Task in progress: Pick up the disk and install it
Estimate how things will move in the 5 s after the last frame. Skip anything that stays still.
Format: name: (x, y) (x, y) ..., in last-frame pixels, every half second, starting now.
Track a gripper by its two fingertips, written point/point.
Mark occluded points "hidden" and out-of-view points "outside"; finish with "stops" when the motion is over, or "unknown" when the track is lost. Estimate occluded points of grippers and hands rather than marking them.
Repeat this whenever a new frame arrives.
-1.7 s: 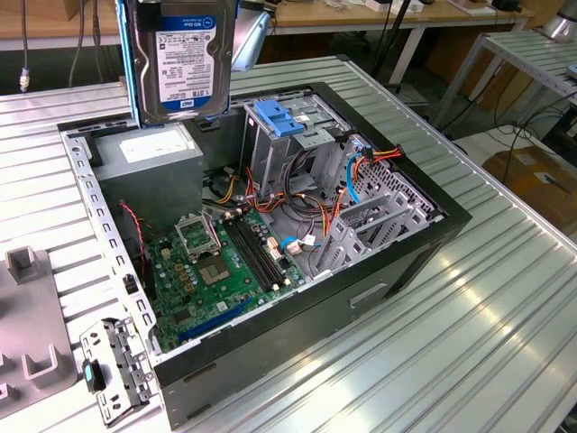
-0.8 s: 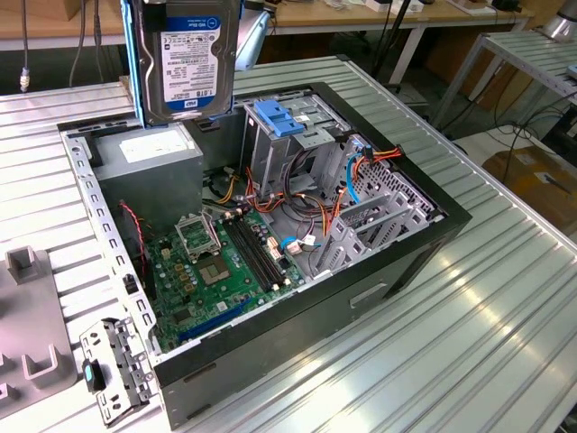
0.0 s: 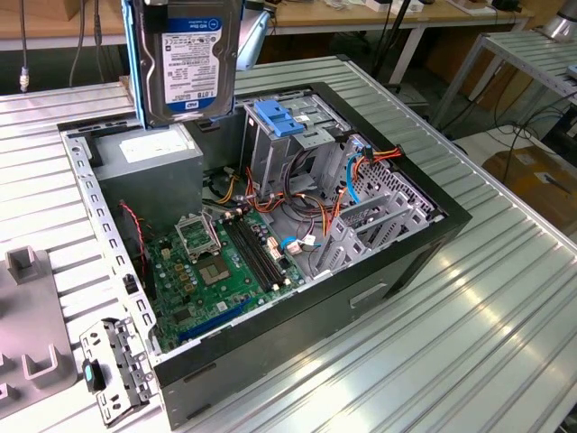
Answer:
hard disk in blue caddy: (185, 49) (188, 52) (191, 56) (193, 58) (194, 58) (194, 59) (195, 59) (197, 62) (200, 66) (210, 77) (220, 89)
gripper: (150, 21)/(160, 34) (153, 24)/(163, 38) (156, 28)/(166, 43) (158, 31)/(168, 45) (158, 31)/(169, 46) (158, 31)/(169, 46) (159, 31)/(169, 46) (159, 32)/(169, 46) (163, 37)/(174, 52) (173, 49)/(184, 66) (182, 62)/(195, 79)

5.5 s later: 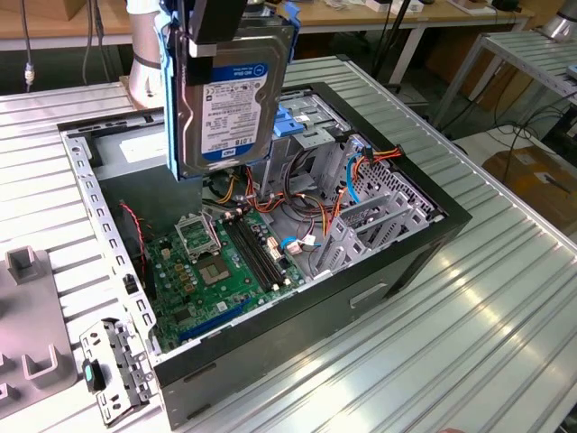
hard disk in blue caddy: (228, 94) (244, 93) (265, 90) (288, 88) (304, 86) (313, 85) (313, 85) (314, 85) (319, 91) (325, 99) (332, 106)
gripper: (191, 67)/(204, 84) (209, 65)/(222, 83) (233, 62)/(247, 79) (253, 60)/(267, 75) (281, 56)/(296, 71) (287, 55)/(302, 70) (288, 55)/(303, 70) (288, 55)/(303, 70) (289, 55)/(304, 70) (297, 65)/(313, 80) (310, 80)/(327, 96)

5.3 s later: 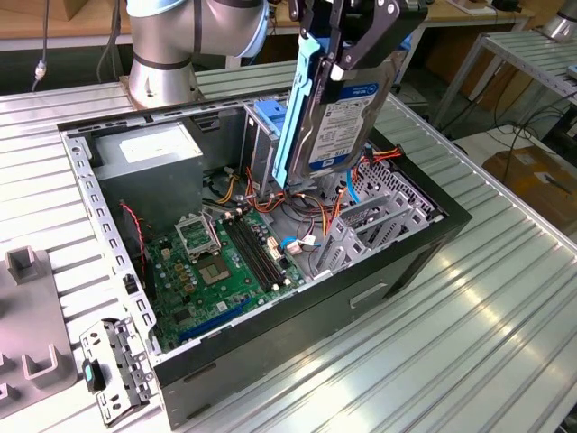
hard disk in blue caddy: (335, 111) (335, 112) (342, 119) (353, 131) (372, 131) (386, 131) (392, 130) (393, 131) (392, 132) stops
gripper: (312, 83)/(329, 100) (313, 83)/(330, 100) (318, 90)/(336, 107) (332, 104)/(350, 122) (357, 104)/(374, 121) (374, 104)/(392, 120) (381, 106)/(398, 122) (381, 108)/(398, 123) (381, 108)/(398, 123) (381, 108)/(398, 123) (380, 112)/(397, 128)

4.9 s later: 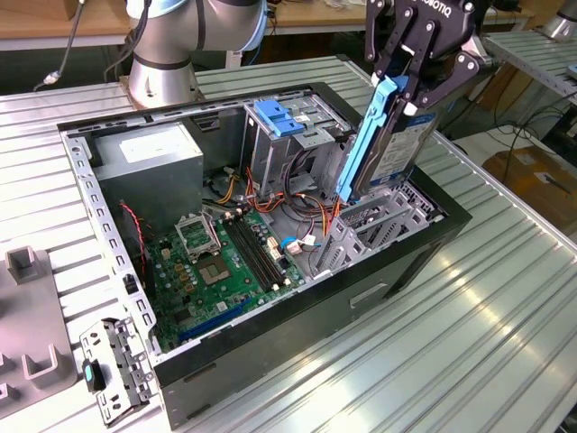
hard disk in blue caddy: (391, 134) (391, 145) (390, 153) (389, 160) (389, 161) (389, 161) stops
gripper: (380, 111)/(397, 126) (381, 124)/(397, 140) (383, 131)/(399, 146) (380, 137)/(396, 152) (379, 140)/(394, 156) (380, 145)/(396, 161) stops

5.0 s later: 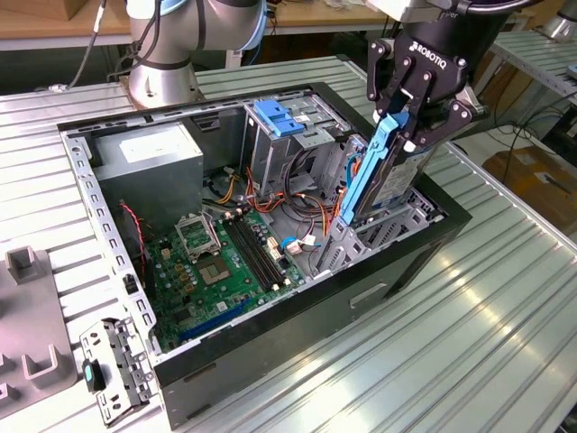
hard disk in blue caddy: (390, 165) (379, 191) (368, 216) (360, 236) stops
gripper: (381, 144)/(397, 159) (378, 144)/(398, 164) (374, 154)/(393, 173) (374, 181)/(374, 181) (373, 192)/(373, 193) (372, 195)/(372, 196) (372, 195)/(372, 196) (371, 195)/(372, 196) (376, 193)/(377, 194) (383, 191)/(384, 191) (386, 184)/(387, 185)

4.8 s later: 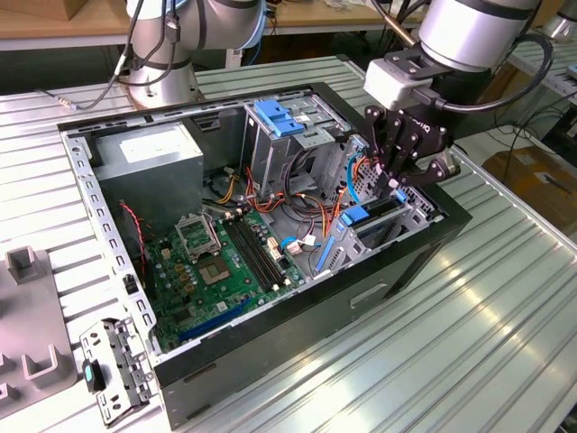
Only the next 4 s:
gripper: (385, 188)/(385, 188) (390, 181)/(390, 181) (408, 173)/(408, 174) (413, 171)/(414, 171) (414, 171)/(414, 171) (418, 162)/(418, 163) (419, 159)/(420, 159) (422, 155)/(422, 155) (424, 151)/(425, 152)

